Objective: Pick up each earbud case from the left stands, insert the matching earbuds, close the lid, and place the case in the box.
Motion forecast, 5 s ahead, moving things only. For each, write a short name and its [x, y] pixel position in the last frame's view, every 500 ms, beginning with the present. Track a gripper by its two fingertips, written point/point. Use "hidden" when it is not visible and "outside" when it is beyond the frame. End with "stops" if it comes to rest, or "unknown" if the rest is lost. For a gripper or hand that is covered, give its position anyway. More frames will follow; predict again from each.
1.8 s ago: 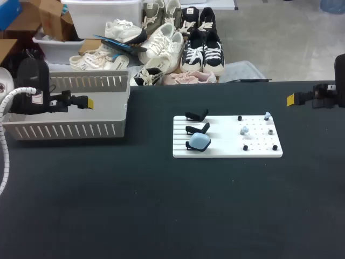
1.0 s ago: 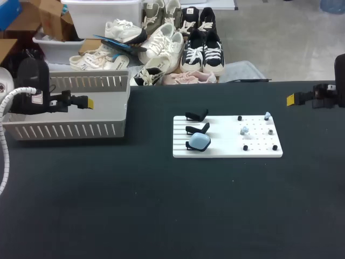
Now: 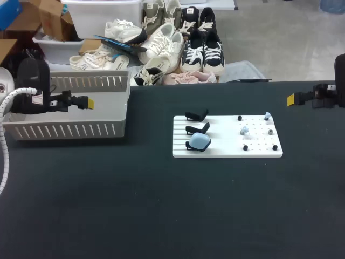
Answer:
robot's left gripper: [67, 108]/[92, 105] [98, 98]/[120, 108] [145, 104]/[156, 126] [171, 112]/[175, 138] [180, 120]/[187, 145] [180, 122]/[187, 146] [182, 121]/[188, 145] [182, 120]/[188, 144] [185, 122]/[189, 146] [189, 126]/[191, 148] [192, 128]/[194, 150]

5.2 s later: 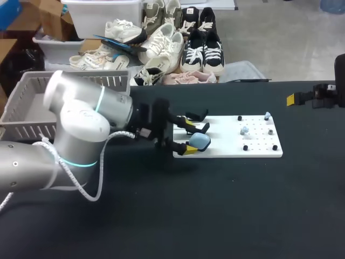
light blue earbud case: [199, 141] [199, 141] [199, 141] [199, 141] [199, 141] [199, 141] [200, 140] [200, 139] [200, 137] [210, 126] [220, 115]
robot's left gripper: [194, 128]/[195, 150] [196, 130]/[197, 150] [198, 134]/[198, 149] [197, 137]/[198, 149] [197, 137]/[198, 148] [198, 138]/[198, 147] [199, 140]/[199, 147] [198, 140]/[199, 146] [199, 136]/[199, 142] [205, 126]/[206, 133] [217, 114]/[218, 121]
robot's right gripper: [289, 102]/[312, 104] [289, 102]/[312, 104] [289, 102]/[312, 104] [289, 102]/[312, 104] [289, 102]/[312, 104] [289, 102]/[312, 104] [289, 102]/[312, 104] [289, 102]/[312, 104] [289, 102]/[312, 104] [289, 102]/[312, 104] [279, 107]/[302, 106]

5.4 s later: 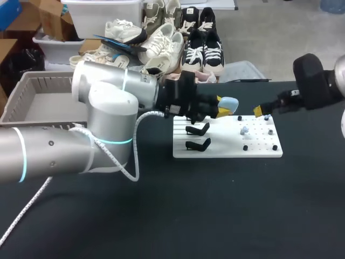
light blue earbud case: [228, 106] [233, 105] [236, 109] [236, 111] [232, 114] [221, 119] [217, 120] stops
robot's left gripper: [226, 105]/[227, 112] [232, 103]/[233, 110] [235, 107]/[236, 114] [236, 109]/[236, 117] [233, 114]/[234, 121] [220, 122]/[221, 129] [216, 121]/[217, 128] stops
robot's right gripper: [258, 113]/[280, 110] [244, 114]/[265, 110] [244, 112]/[264, 109] [244, 111]/[264, 107] [250, 102]/[271, 98] [265, 103]/[287, 100] [267, 105]/[290, 103] [268, 108]/[292, 106] [269, 109]/[293, 107] [273, 109]/[297, 102] [272, 108]/[296, 94]

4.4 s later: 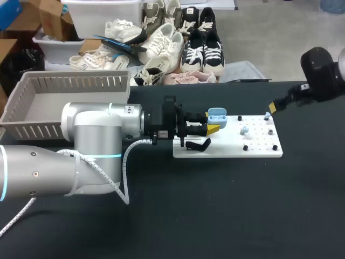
robot's right gripper: [272, 109]/[296, 103] [273, 107]/[297, 95] [270, 109]/[294, 95] [268, 115]/[290, 100] [264, 117]/[285, 103] [264, 121]/[285, 107] [262, 121]/[284, 108] [264, 119]/[281, 107] [265, 118]/[277, 111] [265, 119]/[275, 112] [263, 118]/[274, 113]

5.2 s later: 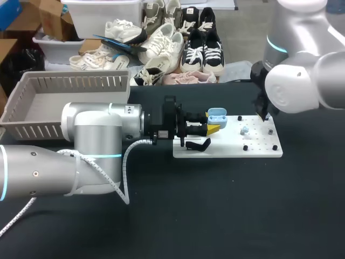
light blue earbud: [267, 115] [267, 115] [267, 115] [267, 115] [267, 115] hidden hidden hidden hidden [276, 110] [268, 109]
robot's right gripper: [263, 118]/[274, 113] [265, 118]/[274, 113] [265, 118]/[273, 114] [265, 118]/[272, 115] [265, 118]/[273, 115] [267, 118]/[271, 116] [267, 112]/[271, 110] [271, 113]/[275, 111] [271, 114]/[275, 112] [276, 112]/[281, 111] [265, 110]/[271, 110]

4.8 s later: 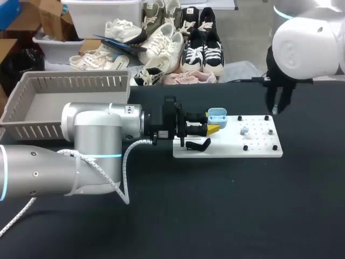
light blue earbud: [275, 110] [257, 107] [245, 108] [233, 109] [225, 110] [223, 111] [221, 112] stops
robot's right gripper: [272, 111]/[278, 111] [254, 108]/[260, 109] [239, 107]/[245, 109] [228, 110]/[234, 112] [222, 109]/[227, 111] [219, 111]/[224, 113] [220, 113]/[225, 115] stops

